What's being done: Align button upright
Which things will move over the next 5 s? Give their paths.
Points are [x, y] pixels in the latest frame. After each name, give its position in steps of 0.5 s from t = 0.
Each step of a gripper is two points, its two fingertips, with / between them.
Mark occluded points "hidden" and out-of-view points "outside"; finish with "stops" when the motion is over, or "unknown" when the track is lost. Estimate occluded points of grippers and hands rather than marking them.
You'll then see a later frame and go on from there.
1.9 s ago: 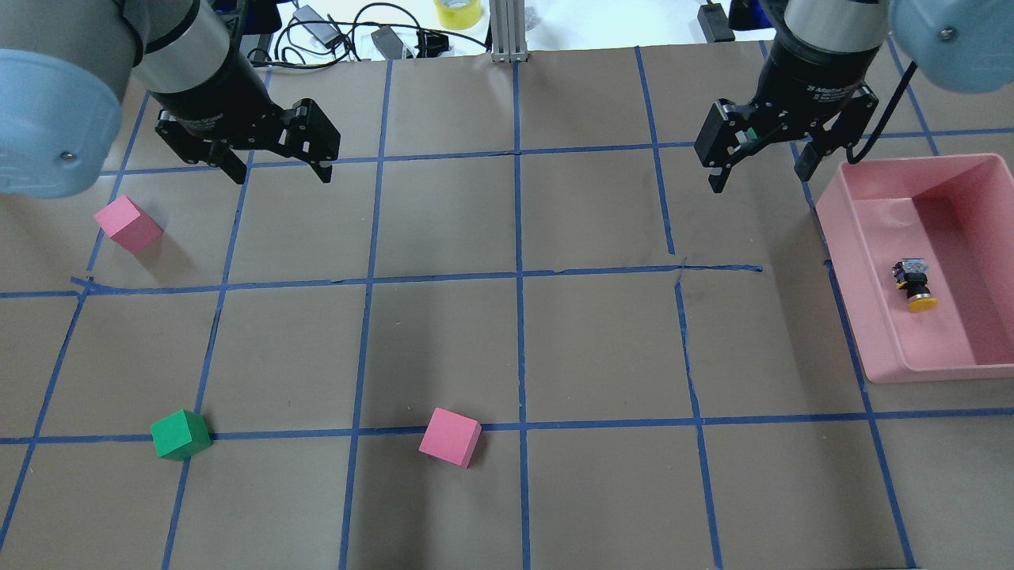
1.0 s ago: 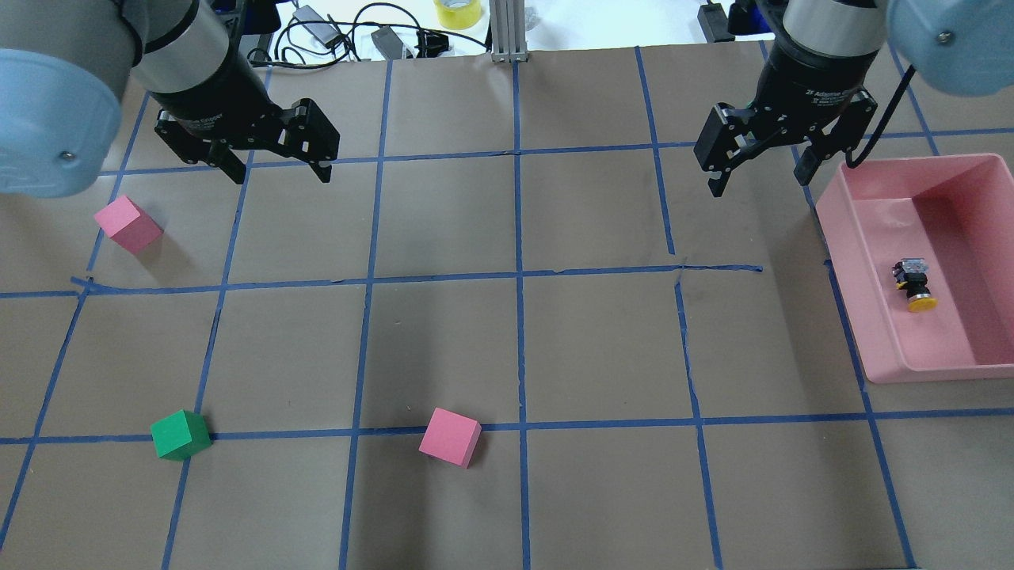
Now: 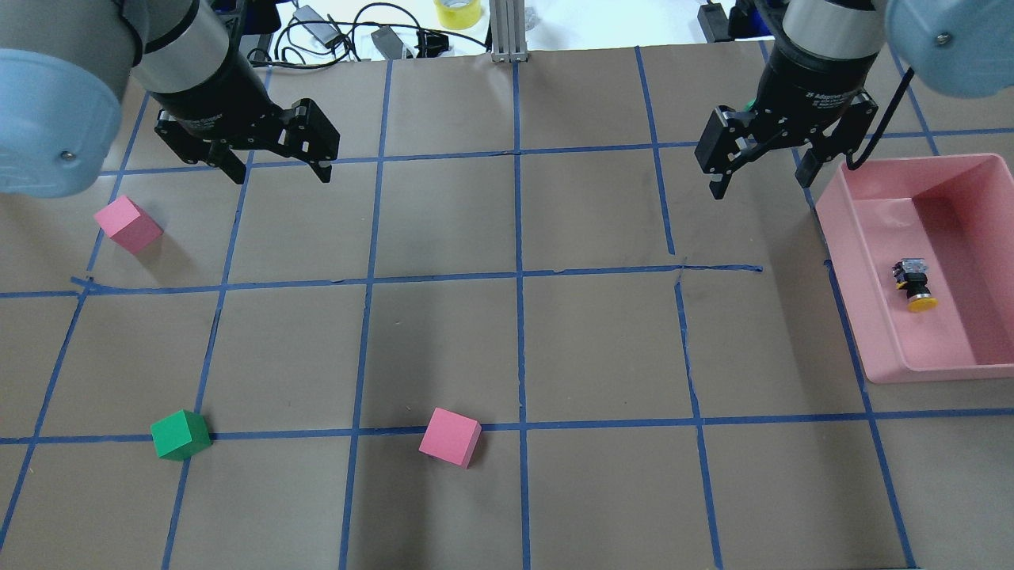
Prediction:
robot's right gripper: [718, 193]/[797, 183] [718, 192]/[797, 181] [769, 181]/[850, 177] [845, 186]/[926, 184] [886, 189]/[963, 184] [899, 242]/[969, 241] [895, 265]/[962, 266] [891, 285]/[956, 286] [898, 286]/[962, 285] [894, 292]/[956, 291] [891, 300]/[945, 299]

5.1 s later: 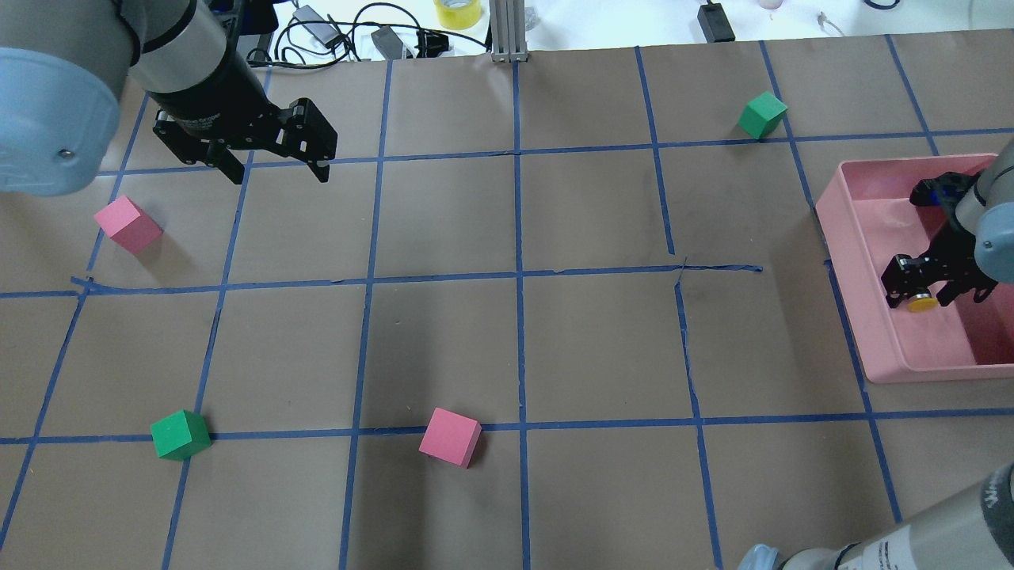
black push button with yellow cap: [914, 285] [918, 281] [944, 252] [952, 216] [891, 164] [785, 163] [670, 173] [559, 183] [532, 193] [505, 204] [510, 215]
robot's right gripper: [893, 302]/[940, 301] [906, 299]/[933, 298] [936, 264]/[965, 262] [950, 240]/[980, 237] [886, 181]/[915, 176] [738, 172]/[766, 168] [625, 173]/[650, 171] [547, 195]/[571, 196] [502, 208]/[525, 209] [489, 219]/[512, 219] [499, 228]/[522, 227]

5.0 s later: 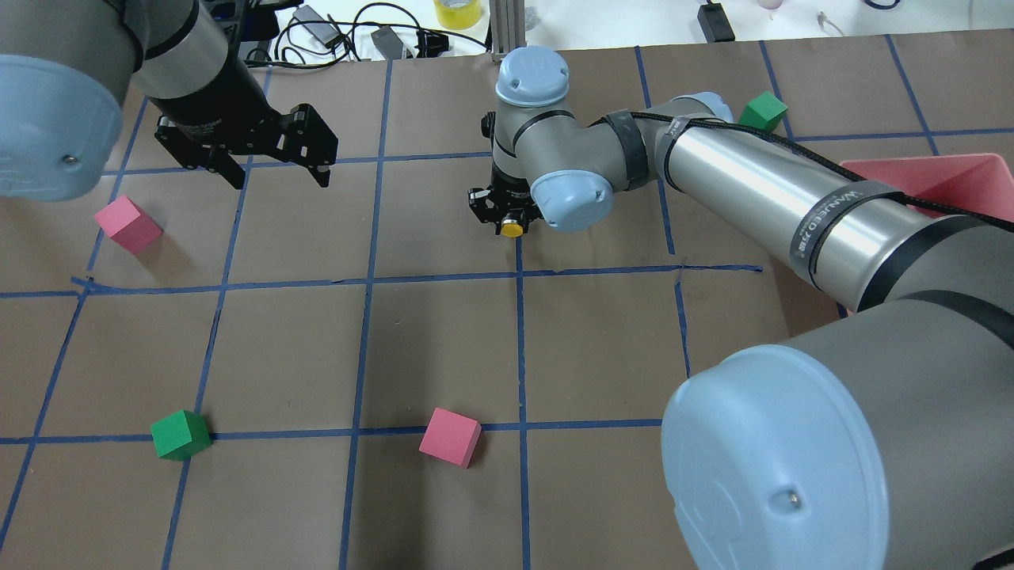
black push button with yellow cap: [510, 215] [515, 224] [504, 230] stops
robot's right gripper: [499, 228]/[522, 227] [504, 238]/[527, 236] [494, 245]/[517, 240] [492, 243]/[514, 236] [493, 246]/[515, 239] [495, 252]/[518, 247] [480, 244]/[526, 234] [483, 211]/[540, 200] [552, 187]/[614, 173] [671, 149]/[741, 141] [757, 142]/[836, 135]

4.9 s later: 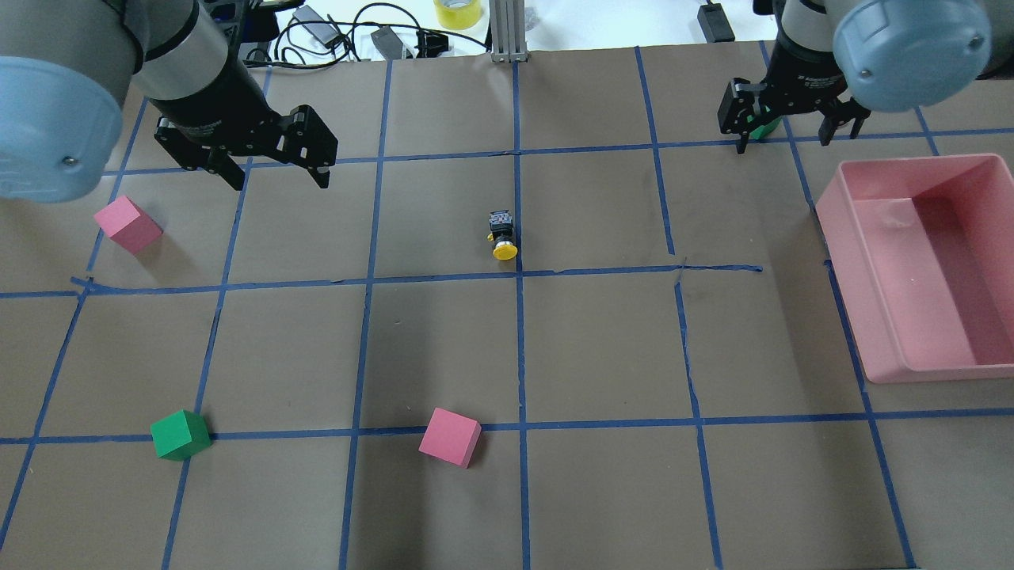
robot's left gripper: [245, 184]/[323, 181] [245, 184]/[323, 181] [245, 184]/[323, 181] [245, 184]/[323, 181] [245, 184]/[323, 181] [254, 191]/[331, 186] [323, 200]/[391, 189] [377, 218]/[438, 208] [425, 243]/[482, 234] [459, 261]/[508, 251] [474, 255]/[519, 247]
robot's right gripper: [742, 146]/[819, 139] [770, 137]/[853, 128] [739, 135]/[817, 129] [731, 127]/[807, 117] [712, 133]/[790, 123] [712, 133]/[791, 125] [709, 136]/[789, 128] [711, 167]/[792, 160] [712, 192]/[793, 185] [712, 202]/[794, 196] [710, 204]/[792, 197]

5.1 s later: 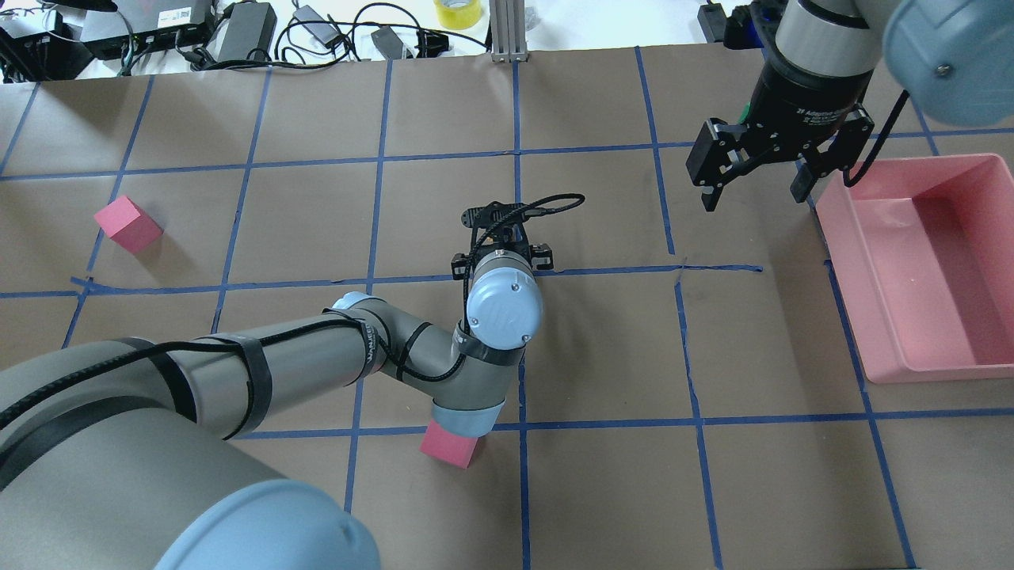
black push button with yellow cap: hidden [502, 236] [502, 236] [502, 236] hidden hidden [522, 242] [527, 250] [525, 251] [522, 255] [519, 259]
robot's left gripper: [477, 251]/[521, 245] [483, 247]/[525, 244] [486, 247]/[522, 245] [494, 242]/[517, 241] [500, 222]/[524, 221] [503, 219]/[528, 219] [509, 248]/[534, 243] [517, 264]/[540, 251] [523, 253]/[539, 234] [508, 253]/[522, 232] [512, 261]/[526, 241]

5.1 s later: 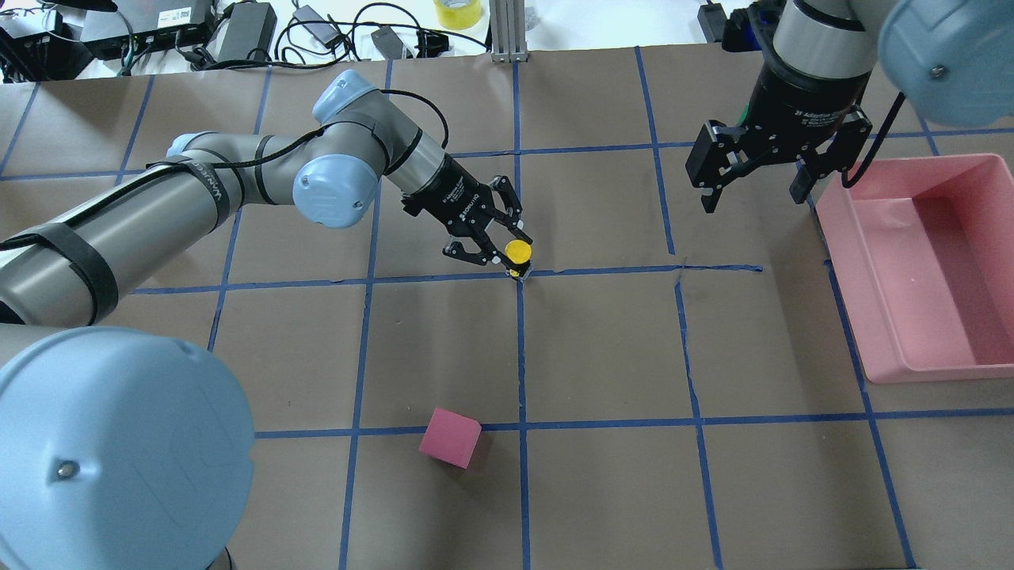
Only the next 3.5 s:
robot's left gripper: [512, 263]/[526, 243] [511, 267]/[525, 246] [499, 272]/[528, 230] [469, 243]/[508, 195] [399, 212]/[458, 177] [294, 190]/[369, 186] [214, 161]/[295, 166] [226, 164]/[306, 169]
robot's right gripper: [709, 206]/[791, 198] [708, 205]/[790, 197] [708, 203]/[790, 195] [708, 202]/[790, 195] [708, 201]/[789, 193] [714, 191]/[797, 183] [718, 189]/[803, 183] [729, 197]/[812, 189]

